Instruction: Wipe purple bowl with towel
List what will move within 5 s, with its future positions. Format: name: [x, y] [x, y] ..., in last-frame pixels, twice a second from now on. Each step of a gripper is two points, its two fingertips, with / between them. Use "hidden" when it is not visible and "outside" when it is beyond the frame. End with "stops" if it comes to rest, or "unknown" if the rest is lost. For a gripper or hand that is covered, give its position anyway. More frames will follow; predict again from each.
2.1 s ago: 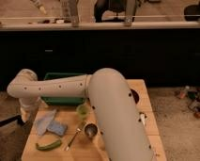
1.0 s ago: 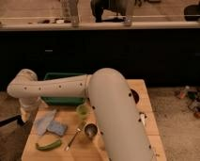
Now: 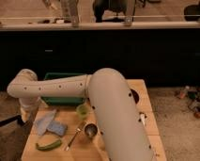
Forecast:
light grey towel: [44, 122] [44, 122] [44, 122] [44, 122] [44, 122] [44, 122] [44, 122] [44, 123] [44, 123] [44, 121] [44, 116]
robot's right gripper: [44, 108]/[23, 123] [44, 108]/[23, 123] [41, 109]/[22, 127] [41, 112]/[23, 130] [44, 112]/[25, 130] [46, 111]/[30, 130] [52, 112]/[38, 131] [54, 115]/[42, 130] [49, 120]/[45, 125] [48, 121]/[47, 122] [45, 118]/[44, 120]

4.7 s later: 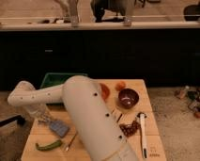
light grey towel: [45, 120] [43, 113] [42, 105] [42, 98] [46, 94] [47, 93] [52, 91] [60, 89] [69, 89] [78, 90] [81, 90]
robot's right gripper: [47, 120]/[46, 121] [42, 116]/[42, 118] [41, 107]/[40, 108] [43, 97]/[42, 98] [49, 93]/[48, 93] [49, 93]/[48, 94] [54, 91]/[53, 91] [62, 90]/[61, 90] [70, 89]/[69, 90] [78, 91]/[77, 91] [82, 92]/[80, 93]

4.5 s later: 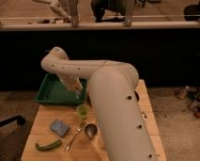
light grey towel: [78, 90] [81, 90] [84, 90] [88, 90] [95, 90] [103, 91] [111, 92] [121, 94] [130, 94] [129, 97] [128, 97]
robot's right gripper: [78, 91]/[77, 91] [82, 92]/[80, 93] [81, 92]/[80, 93] [88, 92]/[87, 93] [96, 92]/[95, 93] [104, 94]/[102, 94] [111, 95]/[110, 95] [120, 97]/[118, 97] [130, 97]/[129, 97] [130, 98]/[128, 98] [125, 98]/[124, 97]

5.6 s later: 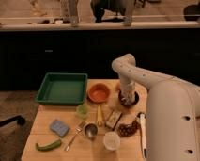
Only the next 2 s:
robot's right gripper: [129, 100]/[128, 100] [131, 102]/[130, 102] [127, 98]/[126, 98] [125, 98]/[123, 98] [128, 101]/[127, 101]

